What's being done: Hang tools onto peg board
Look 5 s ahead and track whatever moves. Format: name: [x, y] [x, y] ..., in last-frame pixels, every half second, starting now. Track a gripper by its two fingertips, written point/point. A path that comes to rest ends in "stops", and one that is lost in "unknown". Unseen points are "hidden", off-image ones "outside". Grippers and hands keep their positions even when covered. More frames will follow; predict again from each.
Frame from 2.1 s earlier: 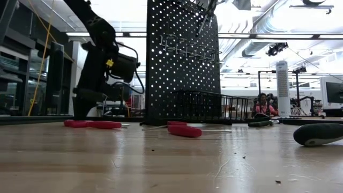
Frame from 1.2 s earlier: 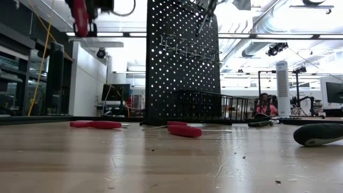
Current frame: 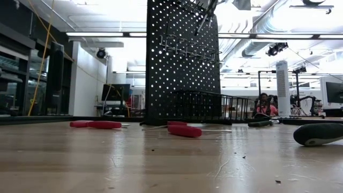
red T-handle hex key: hidden hidden hidden hidden hidden hidden [177, 28] [175, 32] [172, 34] [178, 36] [180, 36]
small red T-handle hex key: [173, 125] [173, 125] [173, 125] [173, 125] [173, 125] [173, 125] [173, 125] [173, 125] [174, 125] [184, 125] [188, 125]
black pegboard with wire basket: [184, 62] [184, 62] [184, 62] [184, 62] [184, 62] [184, 62] [184, 62] [185, 62] [186, 62] [191, 62] [193, 62]
robot's left gripper: outside outside outside outside [131, 17]/[131, 17] [129, 41]/[129, 41] [129, 42]/[129, 42] [128, 43]/[128, 43] [128, 44]/[128, 44] [121, 55]/[121, 54] [119, 57]/[120, 56]
robot's right gripper: outside outside outside outside outside [179, 11]/[179, 11] [175, 23]/[175, 23] [174, 38]/[174, 38] [168, 36]/[175, 40] [177, 33]/[185, 38] [182, 29]/[189, 33]

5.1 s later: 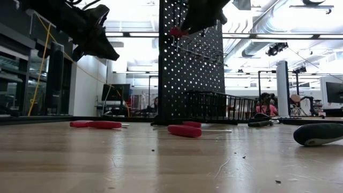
red T-handle hex key: [180, 36] [184, 38] [184, 38] [187, 37] [191, 36] stops
red T-handle hex key: [106, 125] [106, 125] [106, 125] [107, 125] [118, 116] [194, 113] [285, 123] hidden hidden hidden hidden
red T-handle hex key: [189, 131] [189, 131] [189, 131] [189, 131] [189, 131] [189, 131] [189, 131] [189, 131] [189, 131] [163, 130] [119, 130]
small red T-handle hex key: [188, 125] [188, 125] [188, 125] [191, 125] [196, 125] stops
robot's left gripper: [118, 59]/[119, 58] [106, 72]/[108, 69] [110, 105]/[114, 102] [111, 130]/[121, 131] [116, 124]/[116, 124] [126, 48]/[126, 48] [127, 51]/[127, 51] [174, 85]/[174, 85] [197, 113]/[203, 109] [148, 149]/[150, 151] [125, 145]/[125, 145]
robot's right gripper: [183, 29]/[190, 32] [200, 13]/[205, 17] [210, 10]/[215, 15] [220, 17]/[225, 20] [228, 9]/[233, 12] outside [240, 13]/[242, 23] [273, 45]/[283, 51] [283, 43]/[295, 49] stops

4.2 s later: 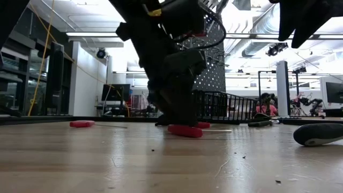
red T-handle hex key: [189, 131] [145, 130] [102, 130] [58, 129] [58, 129] [68, 113] [85, 85] [102, 58] [145, 3] hidden hidden
robot's left gripper: [183, 132]/[190, 130] [132, 146]/[132, 148] [132, 129]/[132, 129] [114, 74]/[114, 74] [68, 104]/[63, 101] [70, 126]/[57, 125] [60, 139]/[59, 139] [111, 70]/[111, 70] outside outside outside
robot's right gripper: [283, 43]/[294, 49] [283, 43]/[294, 49] [282, 44]/[293, 49] [282, 44]/[292, 49] [280, 44]/[291, 49] [278, 43]/[288, 48] [277, 43]/[288, 48] [267, 38]/[276, 44] outside/[195, 7] outside outside

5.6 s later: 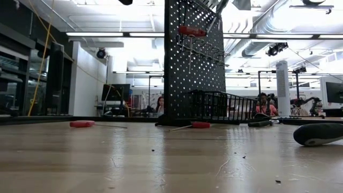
robot's left gripper: outside outside outside [139, 4]/[139, 4] outside outside outside outside outside outside outside

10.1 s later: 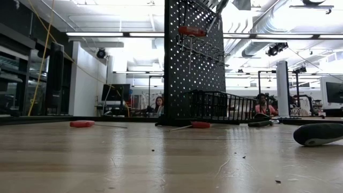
red T-handle hex key: hidden hidden hidden hidden hidden [238, 5] hidden hidden [210, 7] [210, 16] [210, 19]
robot's left gripper: outside outside outside outside outside [147, 11]/outside [146, 12]/[149, 4] [165, 17]/[168, 11] [153, 17]/[155, 14] [147, 25]/[150, 22] [146, 28]/[149, 26]
robot's right gripper: outside outside outside outside outside outside [238, 9]/[238, 9] outside [210, 11]/[210, 11] [208, 18]/[208, 18] [207, 18]/[207, 18]

